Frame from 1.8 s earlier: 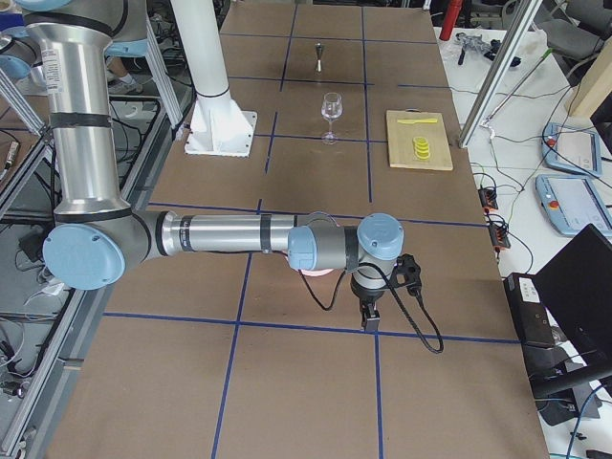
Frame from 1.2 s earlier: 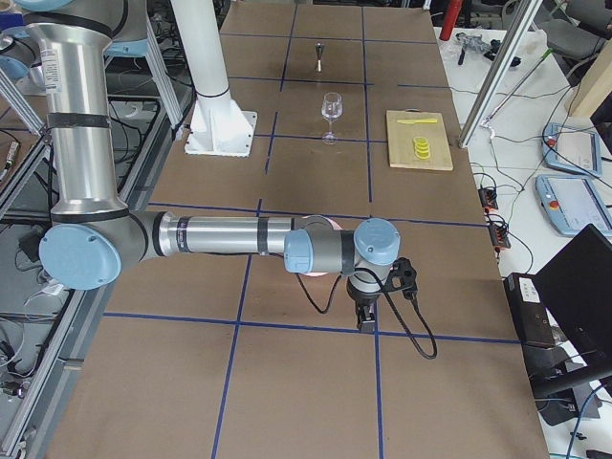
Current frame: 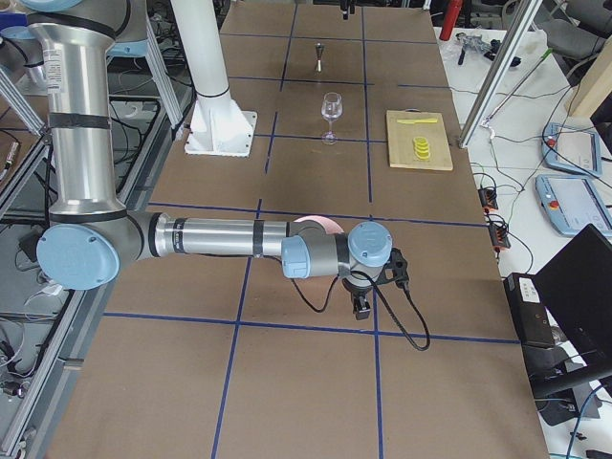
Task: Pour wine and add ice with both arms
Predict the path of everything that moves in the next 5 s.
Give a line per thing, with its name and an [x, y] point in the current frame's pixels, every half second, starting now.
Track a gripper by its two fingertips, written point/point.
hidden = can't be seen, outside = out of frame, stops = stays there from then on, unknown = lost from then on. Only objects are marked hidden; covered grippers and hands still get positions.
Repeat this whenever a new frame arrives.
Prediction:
robot's left gripper: [349, 18]/[343, 23] [340, 29]/[334, 37] [327, 26]/[321, 32] [327, 24]/[323, 32] [324, 31]/[321, 38] [320, 36]/[317, 45] [316, 40]/[313, 49] [314, 45]/[311, 55] [315, 51]/[311, 60] [316, 57]/[313, 66] [317, 56]/[315, 65]

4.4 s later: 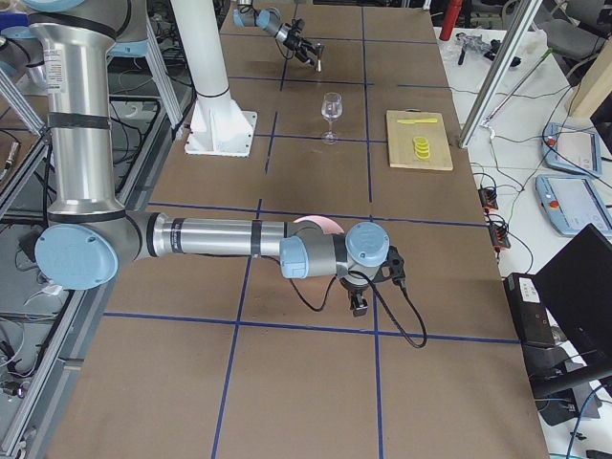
robot's left gripper: [315, 56]/[312, 65] [316, 58]/[314, 66] [319, 56]/[317, 64] [322, 54]/[320, 61] [322, 53]/[321, 60] [322, 55]/[321, 62] [322, 58]/[321, 62] [322, 57]/[321, 59] [321, 54]/[319, 56] [322, 64]/[321, 66] [324, 68]/[322, 71]

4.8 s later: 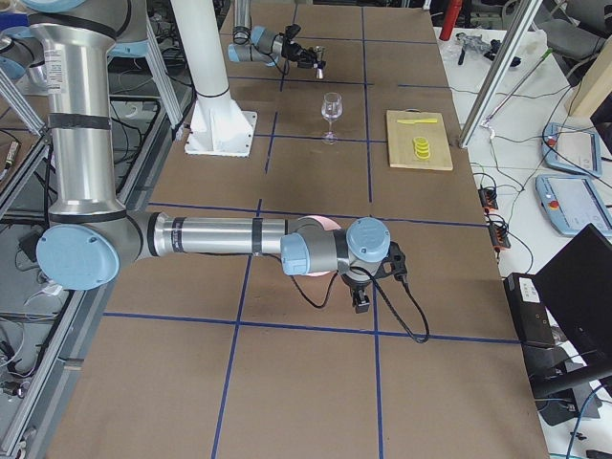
steel jigger: [319, 63] [324, 67] [329, 72] [332, 75] [332, 75] [332, 75] [333, 77] [335, 79] [337, 80] [339, 78] [341, 76]
robot's left gripper: [323, 66]/[321, 68] [327, 70]/[325, 73] [337, 76]/[334, 79] [336, 81]/[332, 84] [336, 84]/[332, 88] [337, 85]/[333, 89] [340, 85]/[336, 89] [340, 85]/[337, 89] [343, 85]/[339, 88] [346, 82]/[343, 85] [347, 81]/[344, 83]

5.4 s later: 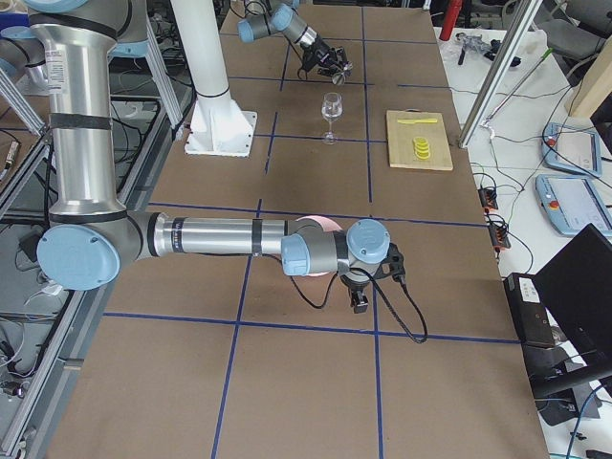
steel jigger: [342, 74] [341, 62] [338, 53] [335, 45] [330, 44] [327, 47] [324, 50] [321, 50] [319, 51] stops
robot's left gripper: [348, 77]/[344, 80] [345, 67]/[342, 71] [340, 59]/[337, 63] [337, 49]/[336, 52] [333, 48]/[331, 51] [328, 54]/[326, 57] [326, 53]/[325, 56] [323, 52]/[323, 54] [320, 55]/[319, 57] stops

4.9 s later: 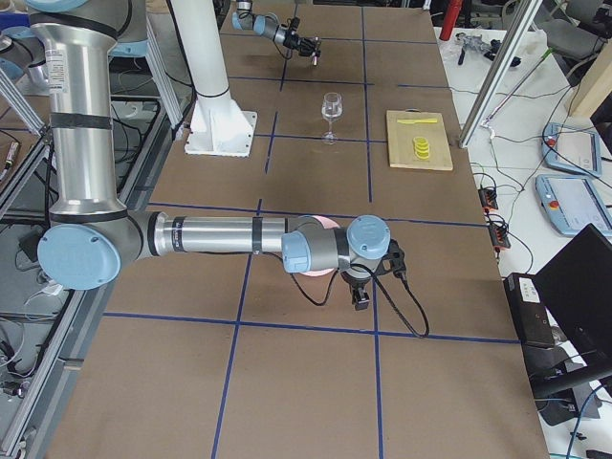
robot's left gripper: [318, 55]/[317, 57] [317, 56]/[316, 58] [316, 57]/[315, 59] [315, 58]/[314, 60] [314, 55]/[312, 62] [313, 54]/[309, 62] [309, 58]/[304, 64] [307, 57]/[301, 63] [305, 55]/[300, 61] [305, 49]/[298, 56] [308, 43]/[302, 50]

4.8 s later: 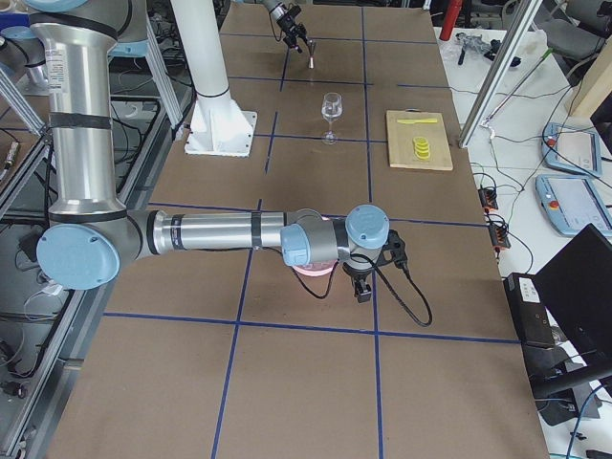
robot's left gripper: [306, 46]/[300, 53] [310, 40]/[303, 48] [313, 38]/[306, 45] [316, 36]/[310, 44] [321, 34]/[315, 40] [325, 25]/[319, 31] [326, 19]/[321, 26] [329, 22]/[325, 28] [324, 27]/[321, 32] [319, 29]/[316, 34] [319, 28]/[316, 33]
robot's right gripper: [347, 263]/[357, 294] [348, 262]/[358, 293] [348, 262]/[357, 293] [347, 261]/[356, 292] [348, 256]/[357, 286] [348, 231]/[355, 259] [341, 228]/[343, 254] [340, 231]/[337, 257] [331, 229]/[324, 254] [322, 232]/[314, 255] [319, 240]/[312, 258]

